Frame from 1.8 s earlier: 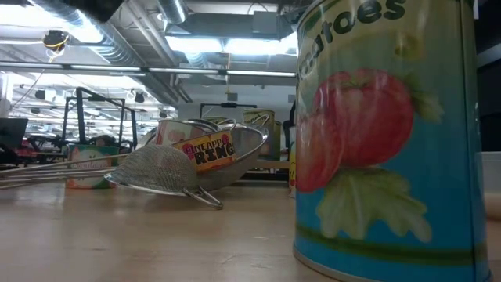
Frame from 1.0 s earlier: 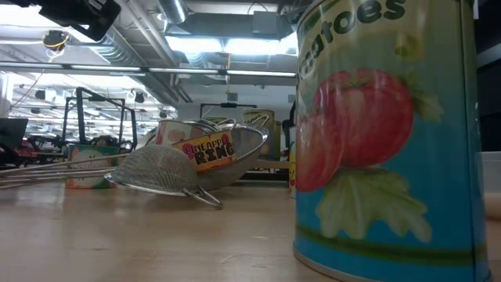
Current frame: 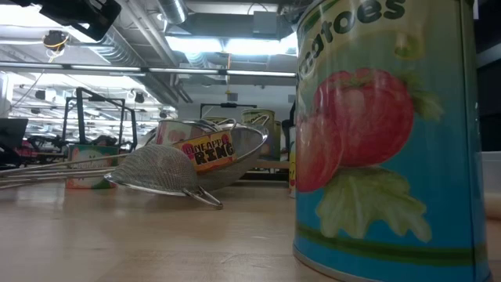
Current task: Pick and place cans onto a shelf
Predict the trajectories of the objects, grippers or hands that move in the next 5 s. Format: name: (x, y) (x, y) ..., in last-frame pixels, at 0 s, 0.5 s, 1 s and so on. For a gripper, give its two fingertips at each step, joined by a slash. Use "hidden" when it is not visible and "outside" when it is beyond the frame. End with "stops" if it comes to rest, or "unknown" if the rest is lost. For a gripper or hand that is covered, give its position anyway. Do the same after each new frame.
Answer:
blue tomato can: (389, 132) (372, 133) (360, 132) (300, 90) (239, 49) (179, 8) (181, 29) (197, 65) (205, 85) (207, 98) (208, 110)
robot's left gripper: (91, 13)/(79, 6) (91, 13)/(79, 5) (91, 13)/(79, 5) (91, 13)/(79, 5) (91, 13)/(79, 5) (91, 13)/(79, 5) (91, 13)/(79, 6) (95, 15)/(83, 7) (97, 16)/(86, 9) (100, 17)/(90, 10) (101, 17)/(91, 11)
robot's right gripper: outside outside/(335, 42) (361, 24)/(349, 38) (356, 23)/(356, 24) outside outside outside (208, 41)/(208, 41) (210, 73)/(210, 73) (213, 97)/(213, 97) (214, 95)/(214, 95)

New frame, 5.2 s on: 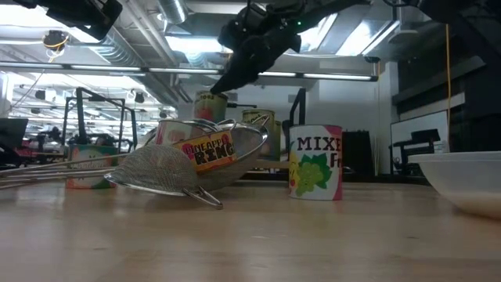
blue tomato can: (209, 115) (211, 125) (211, 132) stops
robot's left gripper: (101, 17)/(91, 11) (101, 17)/(90, 10) (101, 17)/(90, 10) (102, 17)/(91, 11) (102, 17)/(92, 11) (105, 19)/(95, 12) (133, 31)/(127, 27) (165, 50)/(161, 48) (170, 57)/(165, 55) stops
robot's right gripper: (211, 93)/(211, 93) (214, 101)/(214, 101) (211, 112)/(211, 112) (211, 112)/(211, 112) (212, 112)/(211, 113) (211, 101)/(210, 102) (220, 60)/(219, 63) (261, 32)/(258, 39) (295, 17)/(290, 24) (322, 49)/(318, 54) (338, 107)/(332, 109)

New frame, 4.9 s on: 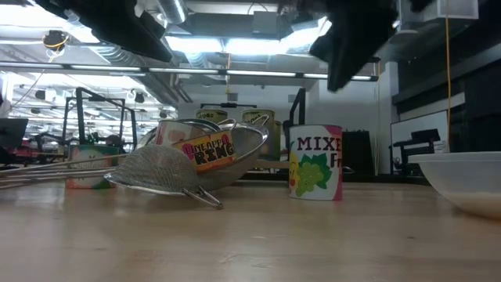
white and pink mixed fruit can: (315, 162) (315, 162) (315, 162) (315, 162) (314, 162) (300, 126) (279, 71) (250, 58) (217, 73) (183, 88) (169, 100)
robot's left gripper: (170, 57)/(165, 55) (171, 55)/(167, 53) (172, 55)/(168, 53) (172, 56)/(168, 54) (173, 56)/(169, 54) (175, 53)/(171, 51) (161, 3)/outside outside stops
robot's right gripper: (334, 94)/(329, 98) (332, 111)/(326, 113) (325, 113)/(320, 115) (329, 106)/(318, 115) (329, 137)/(319, 142) (323, 139)/(322, 139) (301, 69)/(300, 70) outside outside (182, 56)/(182, 57) (171, 91)/(171, 92)

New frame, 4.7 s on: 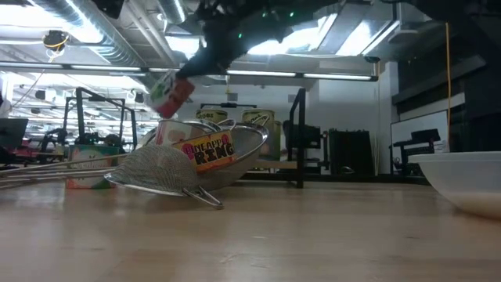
white and pink mixed fruit can: (170, 94) (168, 104) (167, 113) (161, 128) (167, 131) (169, 134) (171, 136) stops
robot's left gripper: outside outside outside outside outside outside outside outside outside (166, 15)/(165, 8) (190, 50)/(190, 44)
robot's right gripper: (176, 77)/(176, 77) (172, 93)/(172, 93) (175, 98)/(175, 98) (169, 109)/(170, 109) (174, 112)/(174, 112) (174, 112)/(174, 112) (173, 111)/(175, 112) (174, 76)/(175, 78) (249, 20)/(246, 27) (292, 61)/(287, 71) (325, 57)/(320, 65)

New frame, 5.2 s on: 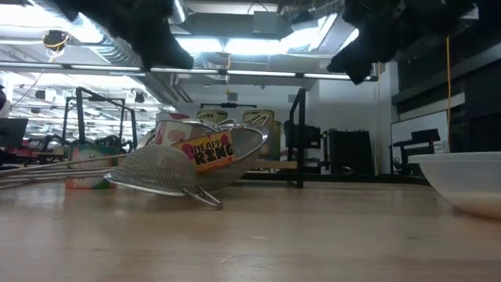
robot's left gripper: (192, 67)/(193, 62) (180, 105)/(181, 103) (177, 120)/(179, 119) (176, 122)/(177, 122) (182, 107)/(182, 107) (182, 110)/(182, 110) (189, 127)/(189, 127) (189, 127)/(189, 127) (189, 127)/(190, 127) (191, 102)/(192, 102) (200, 57)/(199, 50)
robot's right gripper: (329, 68)/(325, 75) (330, 79)/(326, 86) stops

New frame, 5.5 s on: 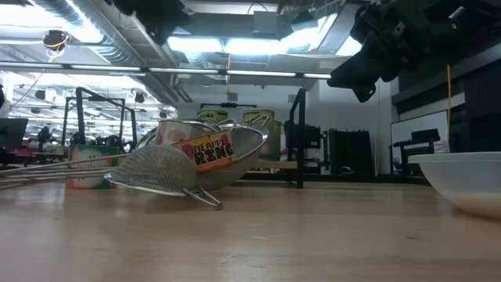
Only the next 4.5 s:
robot's left gripper: (189, 20)/(183, 9) (182, 28)/(174, 18) (193, 96)/(187, 94) (200, 109)/(196, 109) (200, 108)/(197, 109) (206, 120)/(203, 122) (209, 130)/(206, 132) (204, 135)/(201, 138) (200, 140)/(196, 144) (195, 145)/(194, 147)

